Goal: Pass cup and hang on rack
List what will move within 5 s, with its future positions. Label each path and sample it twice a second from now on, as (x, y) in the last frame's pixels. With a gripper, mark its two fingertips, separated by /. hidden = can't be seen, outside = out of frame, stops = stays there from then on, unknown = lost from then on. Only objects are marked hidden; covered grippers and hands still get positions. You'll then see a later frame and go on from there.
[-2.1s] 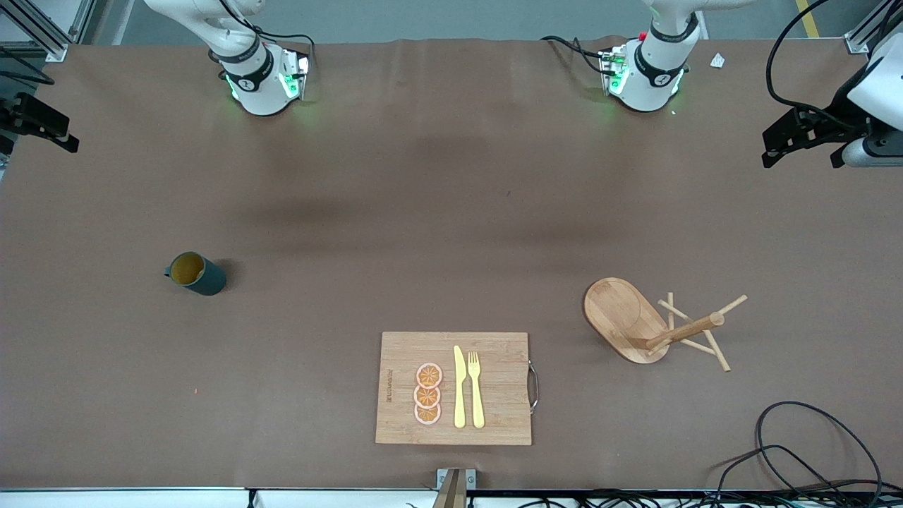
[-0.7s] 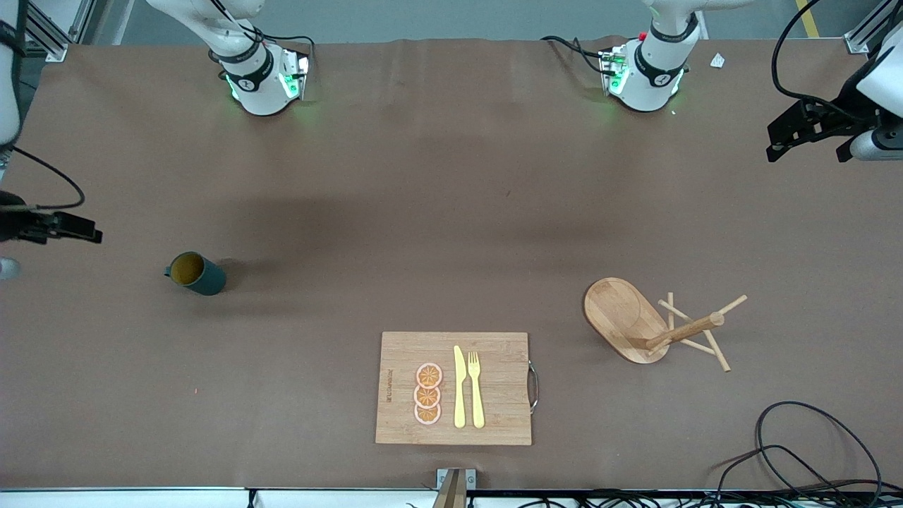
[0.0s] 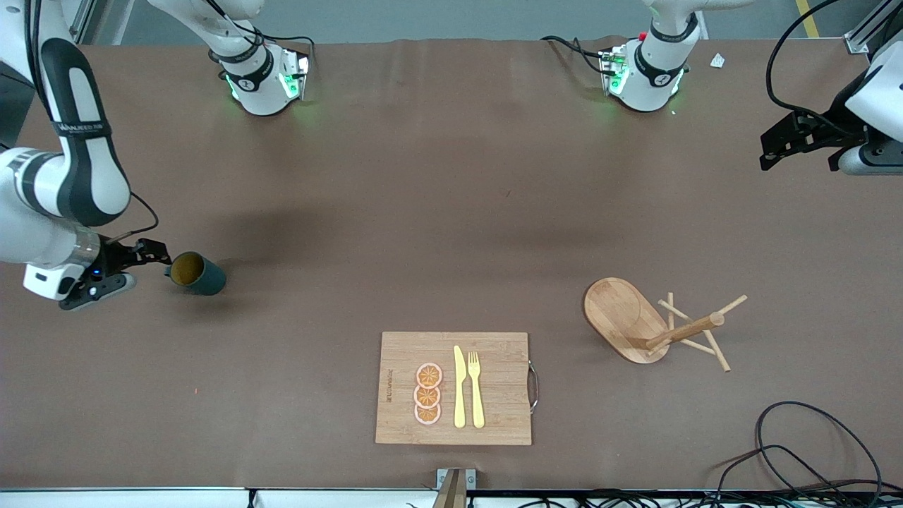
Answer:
dark teal cup: (196, 274) (200, 273) (204, 272) (224, 266) (299, 250) (382, 235) (429, 226) (457, 222) stops
robot's left gripper: (764, 166)/(827, 166) (762, 168)/(825, 168) (759, 167)/(822, 168) (760, 167)/(823, 168) (759, 167)/(822, 168) (766, 166)/(831, 166) (766, 164)/(831, 165) (762, 165)/(826, 166) (756, 168)/(820, 170) (701, 171)/(763, 173) (570, 183)/(625, 180)
robot's right gripper: (129, 277)/(167, 261) (155, 286)/(186, 270) (177, 279)/(181, 277) (193, 271)/(194, 271) (281, 250)/(283, 250) (377, 227)/(378, 227) (428, 219)/(429, 219) (441, 219)/(448, 218) (420, 219)/(453, 219) (331, 229)/(373, 232) (192, 254)/(236, 260)

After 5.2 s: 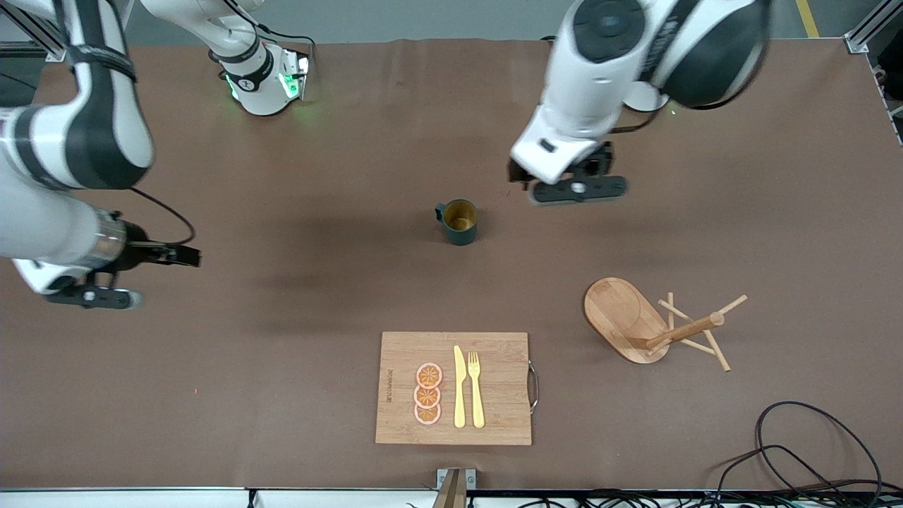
dark teal cup: (457, 222) (457, 222) (457, 222) (457, 222) (457, 222) (457, 222) (457, 222) (458, 220) (465, 233) (507, 251) (559, 277)
robot's left gripper: (528, 186)/(580, 182) (454, 186)/(499, 177) (416, 202)/(452, 187) (416, 213)/(445, 193) (431, 223)/(453, 204) (439, 225)/(456, 210) (438, 221)/(452, 209) (442, 218)/(447, 213) (442, 230)/(448, 224) (469, 239)/(476, 232) (536, 261)/(542, 253)
robot's right gripper: (149, 257)/(196, 261) (58, 254)/(112, 256) (60, 255)/(115, 256) (68, 248)/(122, 248) (61, 231)/(115, 234) (42, 200)/(99, 203) (35, 171)/(94, 173) (21, 151)/(82, 154) (24, 151)/(84, 154) (24, 150)/(84, 153) (16, 148)/(75, 151)

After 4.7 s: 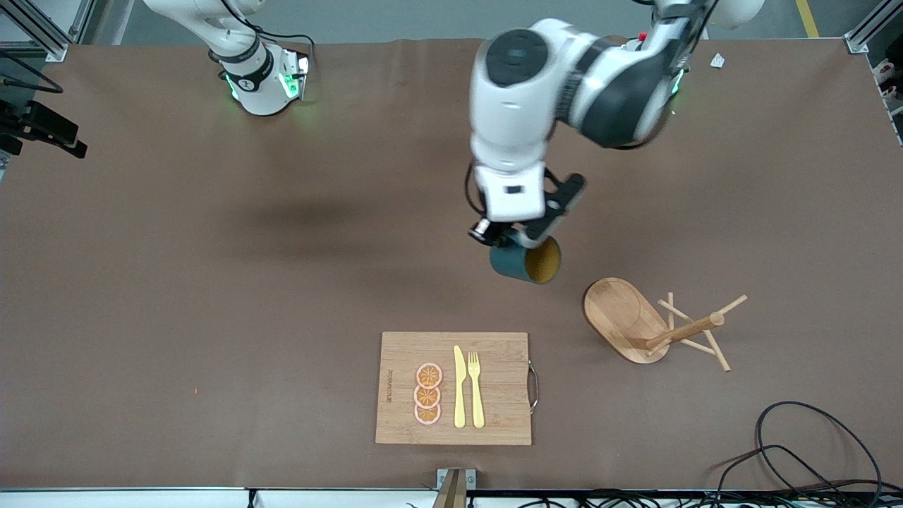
dark teal cup: (525, 258) (581, 290) (602, 296) (629, 289) (649, 292) (651, 298) (658, 304) (660, 308) stops
robot's left gripper: (495, 244)/(502, 236) (566, 278)/(571, 269) (593, 289)/(597, 279) (626, 287)/(629, 277) (651, 292)/(653, 281) (657, 301)/(658, 290) (666, 308)/(666, 297) (670, 311)/(670, 300) (669, 313)/(670, 302) (675, 324)/(674, 293) (683, 316)/(685, 267)

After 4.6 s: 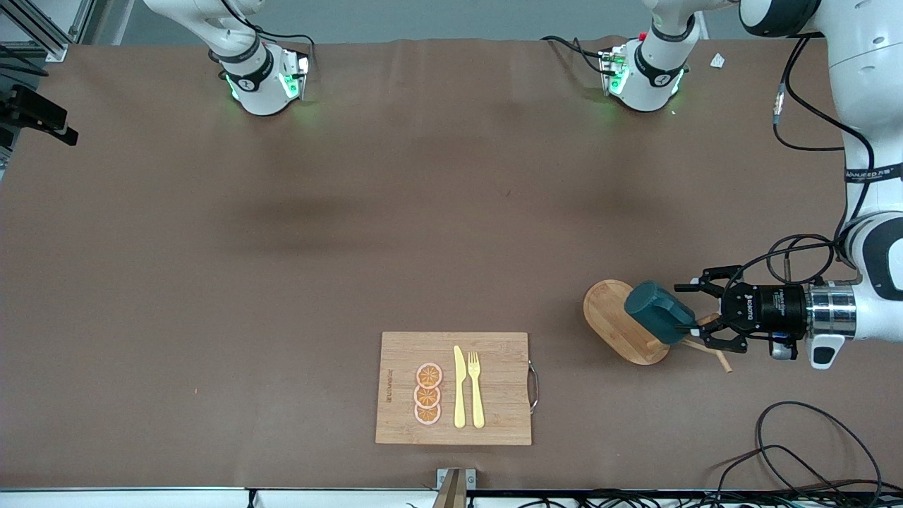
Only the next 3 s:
robot's left gripper: (675, 326)/(674, 291) (683, 309)/(686, 260) (647, 257)/(679, 226) (689, 239)/(742, 221) (760, 179)/(828, 172) (740, 155)/(802, 151) (746, 155)/(808, 151)

